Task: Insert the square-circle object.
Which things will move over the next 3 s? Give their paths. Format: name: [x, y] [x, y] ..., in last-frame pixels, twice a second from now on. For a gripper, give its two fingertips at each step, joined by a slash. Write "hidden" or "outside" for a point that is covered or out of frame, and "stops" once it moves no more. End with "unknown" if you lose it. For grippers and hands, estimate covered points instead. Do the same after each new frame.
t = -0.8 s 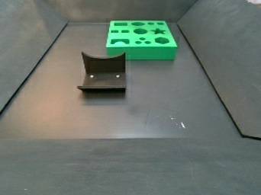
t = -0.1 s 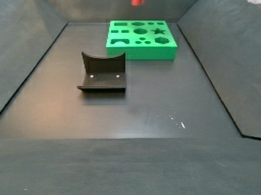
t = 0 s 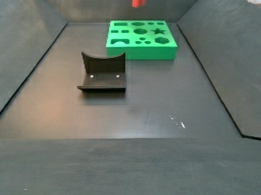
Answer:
red square-circle peg: [139, 1] [141, 3] [143, 6] [146, 4] [151, 7] [156, 10] [160, 14]
robot gripper: outside outside [144, 2]/[143, 0] outside outside [158, 8]/[159, 6] [159, 12]/[160, 10]

